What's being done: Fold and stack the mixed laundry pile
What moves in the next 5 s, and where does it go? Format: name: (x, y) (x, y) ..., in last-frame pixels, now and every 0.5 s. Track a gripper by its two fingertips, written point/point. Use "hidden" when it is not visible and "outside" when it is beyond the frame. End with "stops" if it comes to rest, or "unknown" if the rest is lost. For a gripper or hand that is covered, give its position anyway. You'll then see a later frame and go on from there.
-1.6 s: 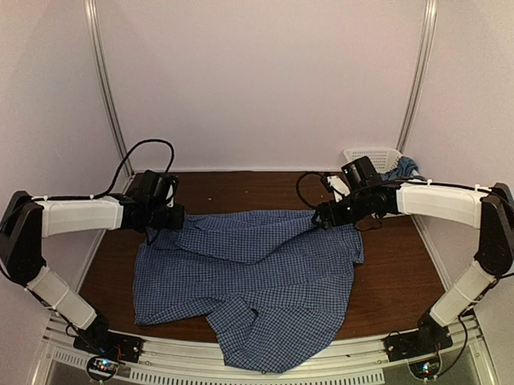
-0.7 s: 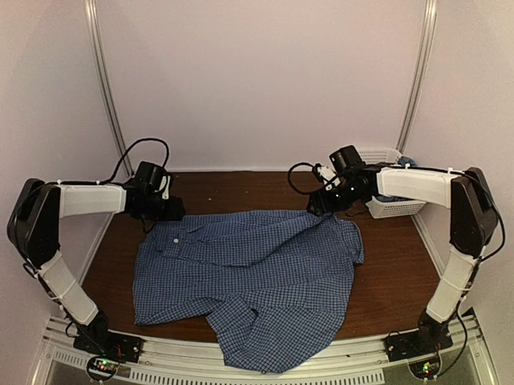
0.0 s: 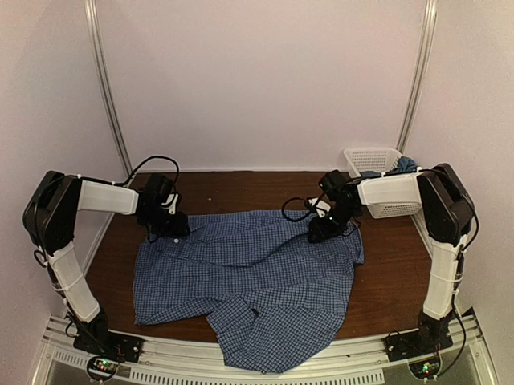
blue checked shirt: (251, 280) (251, 280) (251, 280) (251, 280) (254, 277) (257, 274) (257, 269) (255, 264) (254, 259) (252, 251) (251, 243)
robot's left gripper: (175, 233)/(189, 232) (165, 228)/(184, 227) (167, 234)/(186, 233) (182, 224)/(183, 224) (177, 209)/(177, 209) (169, 210)/(183, 209) (173, 221)/(191, 220) (150, 223)/(164, 220) (155, 206)/(174, 203) (161, 232)/(179, 233) (162, 212)/(179, 211)
robot's right gripper: (310, 241)/(321, 238) (311, 233)/(323, 229) (296, 220)/(312, 215) (306, 235)/(311, 233) (319, 232)/(324, 230) (317, 220)/(331, 217) (314, 222)/(328, 219) (313, 217)/(328, 214) (309, 205)/(326, 203) (310, 235)/(326, 232) (304, 217)/(320, 214)

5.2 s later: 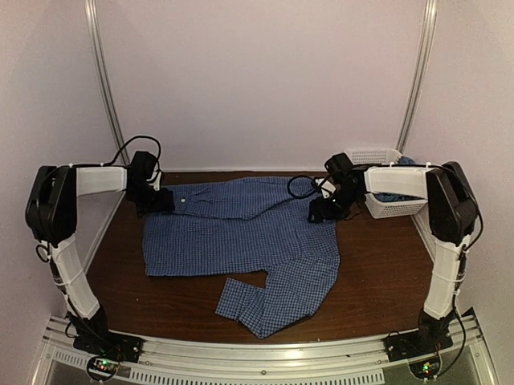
blue checked shirt: (250, 239) (250, 239) (250, 239) (250, 239) (250, 239) (251, 239) (251, 235) (250, 226) (250, 223) stops
robot's left gripper: (156, 210)/(175, 209) (141, 251)/(160, 246) (141, 263)/(159, 255) (141, 269)/(156, 260) (145, 280)/(155, 273) (149, 274)/(149, 273) (144, 253)/(144, 252) (155, 218)/(155, 218) (156, 219)/(157, 218) (158, 217)/(158, 217) (158, 221)/(161, 219)
robot's right gripper: (309, 221)/(326, 218) (330, 265)/(345, 266) (322, 278)/(331, 279) (331, 278)/(332, 278) (331, 278)/(332, 278) (332, 276)/(332, 276) (332, 255)/(332, 255) (323, 221)/(323, 221) (320, 211)/(321, 211) (316, 211)/(317, 211) (314, 218)/(314, 218)

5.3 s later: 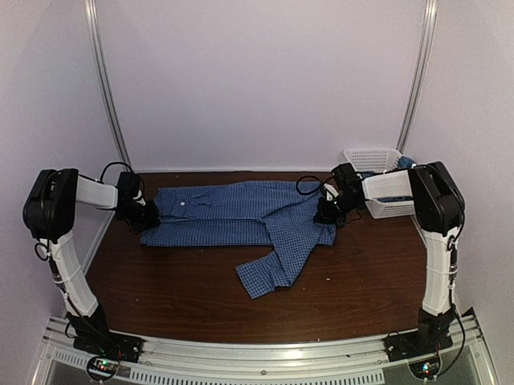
blue checked shirt: (248, 223) (246, 229) (244, 234) (244, 234) (244, 234) (245, 235) (250, 237) (253, 238) (254, 238) (254, 236) (251, 230)
robot's left gripper: (157, 224)/(159, 223) (150, 232)/(150, 232) (145, 226)/(146, 225) (136, 226)/(150, 218) (136, 244)/(150, 236) (140, 249)/(152, 241) (151, 234)/(168, 228) (239, 280)/(250, 300) (252, 301)/(255, 320) (288, 301)/(288, 302) (288, 196)/(289, 196)
robot's right gripper: (315, 221)/(315, 221) (319, 233)/(319, 233) (311, 221)/(311, 221) (313, 213)/(326, 215) (328, 244)/(334, 245) (327, 250)/(329, 250) (337, 252)/(345, 253) (336, 235)/(347, 237) (342, 228)/(353, 230) (346, 227)/(358, 230) (347, 218)/(358, 221)

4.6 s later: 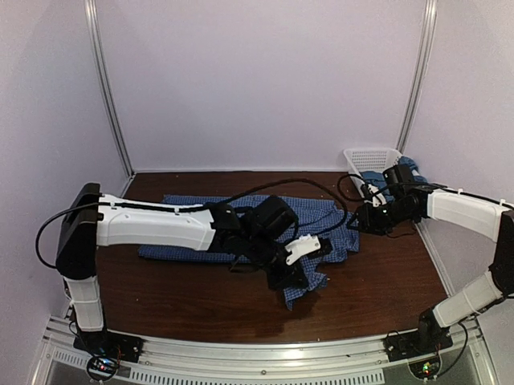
robot's left gripper: (305, 285)/(305, 286) (266, 189)/(267, 189) (209, 221)/(215, 213) (193, 190)/(216, 193) (191, 246)/(207, 242) (197, 249)/(209, 243) (209, 237)/(210, 237) (235, 146)/(236, 146) (259, 141)/(259, 141) (244, 187)/(244, 187) (217, 206)/(217, 206)
robot's right gripper: (347, 226)/(358, 229) (346, 218)/(357, 222) (338, 222)/(348, 224) (320, 228)/(330, 230) (302, 243)/(310, 244) (302, 242)/(311, 243) (303, 242)/(312, 243) (309, 226)/(318, 227) (308, 223)/(316, 224) (309, 224)/(317, 225) (315, 231)/(324, 232)

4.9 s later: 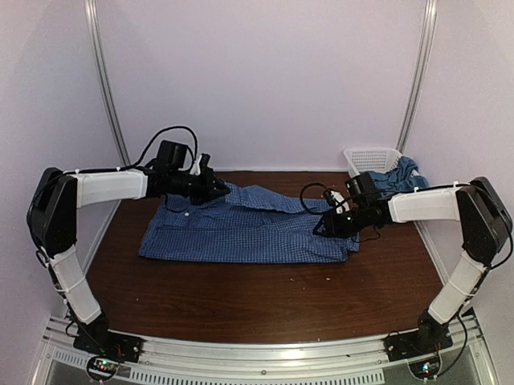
blue checked shirt: (250, 228) (250, 229) (250, 229) (250, 229) (248, 230) (241, 235) (239, 237) (237, 239) (236, 240) (238, 238) (244, 228)
robot's left gripper: (228, 192)/(229, 192) (204, 224)/(204, 224) (191, 228)/(191, 227) (164, 215)/(180, 212) (182, 218)/(194, 218) (173, 246)/(181, 246) (157, 248)/(173, 246) (159, 250)/(172, 249) (173, 242)/(187, 242) (155, 264)/(173, 259) (166, 243)/(177, 239)
robot's right gripper: (314, 232)/(322, 233) (316, 231)/(324, 232) (316, 232)/(325, 233) (306, 230)/(315, 230) (288, 239)/(298, 239) (293, 232)/(303, 231) (308, 231)/(318, 229) (315, 231)/(325, 229) (326, 226)/(339, 225) (335, 231)/(346, 232) (337, 234)/(338, 234)

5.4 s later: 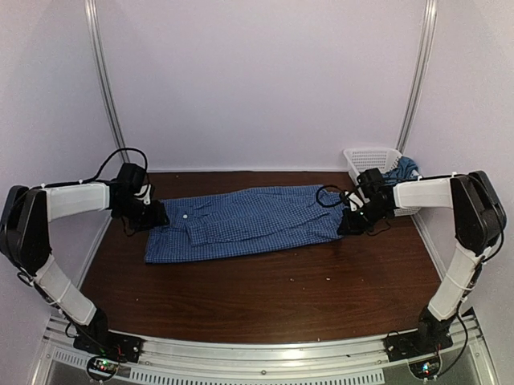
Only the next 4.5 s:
blue checked shirt: (247, 223) (247, 223) (249, 223) (250, 224) (249, 225) (245, 234) (246, 249) (249, 257) (265, 256) (277, 254)
robot's left gripper: (154, 227)/(169, 223) (147, 256)/(160, 253) (146, 254)/(153, 252) (147, 218)/(163, 215) (187, 208)/(197, 208) (181, 246)/(189, 245) (214, 274)/(226, 278) (227, 220)/(237, 223) (239, 248)/(247, 249) (233, 235)/(242, 235)
robot's right gripper: (338, 232)/(339, 232) (339, 228)/(339, 228) (341, 231)/(341, 231) (342, 234)/(351, 234) (313, 221)/(326, 220) (305, 227)/(317, 226) (292, 197)/(304, 196) (284, 220)/(294, 219) (285, 212)/(295, 212) (294, 210)/(304, 210)

